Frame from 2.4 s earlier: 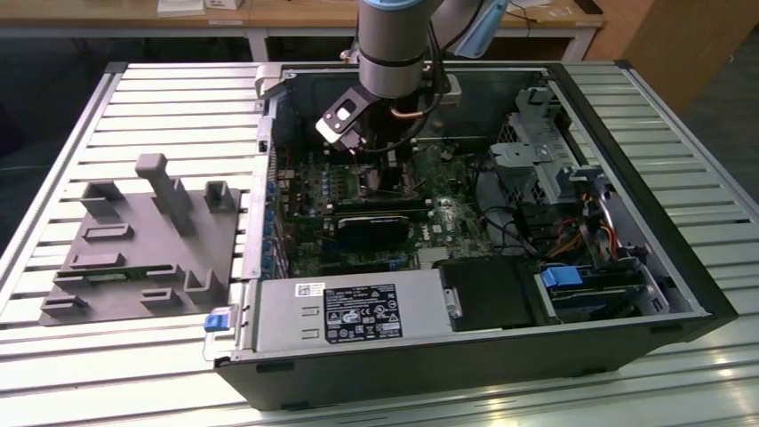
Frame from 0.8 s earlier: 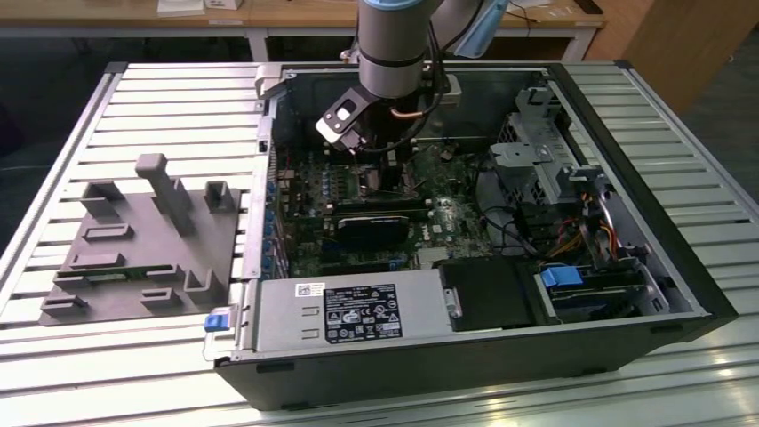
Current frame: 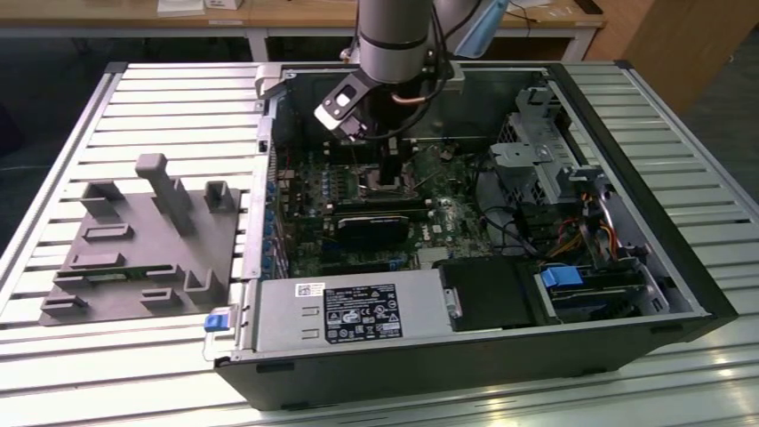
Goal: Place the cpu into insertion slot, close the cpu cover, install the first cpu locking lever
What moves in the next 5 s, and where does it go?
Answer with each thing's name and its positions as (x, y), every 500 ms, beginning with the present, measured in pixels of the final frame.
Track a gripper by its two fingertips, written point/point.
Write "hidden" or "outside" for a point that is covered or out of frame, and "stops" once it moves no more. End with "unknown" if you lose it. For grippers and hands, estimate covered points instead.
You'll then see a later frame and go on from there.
gripper: (386, 188)/(382, 164) (387, 181)/(383, 157) (387, 180)/(383, 156) (386, 178)/(383, 159) (385, 173)/(384, 165) (385, 169)/(385, 169) (385, 168)/(385, 168) (386, 162)/(386, 162) (387, 157)/(387, 157) stops

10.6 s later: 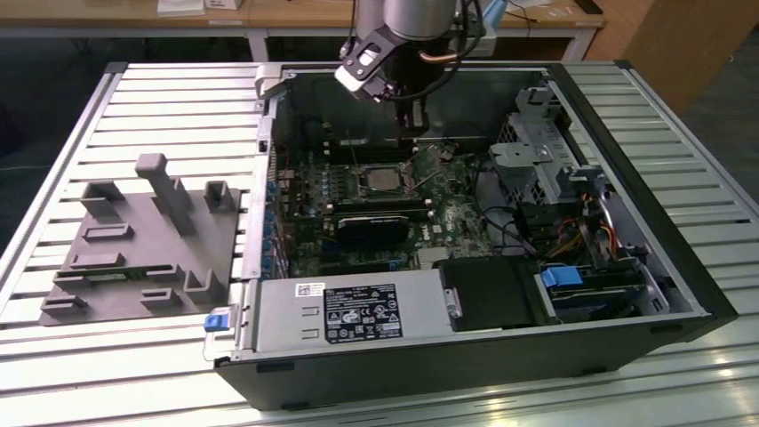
gripper: (404, 152)/(404, 152) (405, 152)/(405, 152) (407, 152)/(407, 152) (409, 152)/(409, 152) (411, 152)/(411, 152) (413, 152)/(413, 152) (416, 152)/(416, 152) (422, 151)/(422, 151) (431, 151)/(431, 151) (439, 151)/(439, 151) (444, 151)/(444, 151)

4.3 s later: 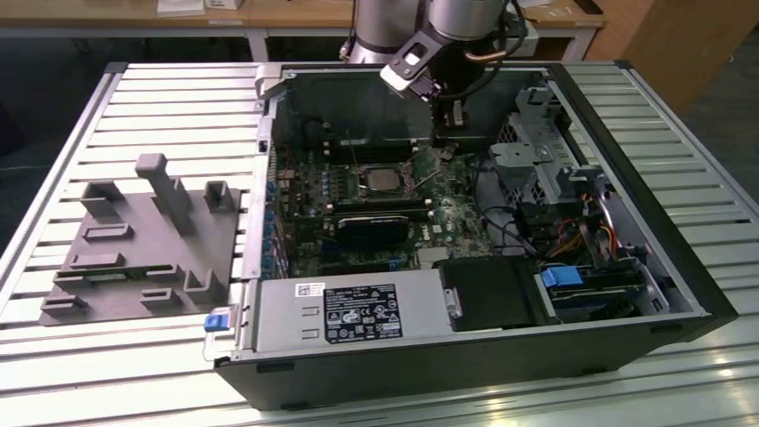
gripper: (436, 151)/(436, 151) (442, 151)/(442, 151) (447, 152)/(447, 152) (451, 153)/(451, 153) (452, 156)/(452, 156) (451, 161)/(451, 160) (450, 164)/(450, 164) (450, 165)/(450, 165) (446, 166)/(446, 166) (439, 166)/(439, 166) (438, 166)/(438, 166)

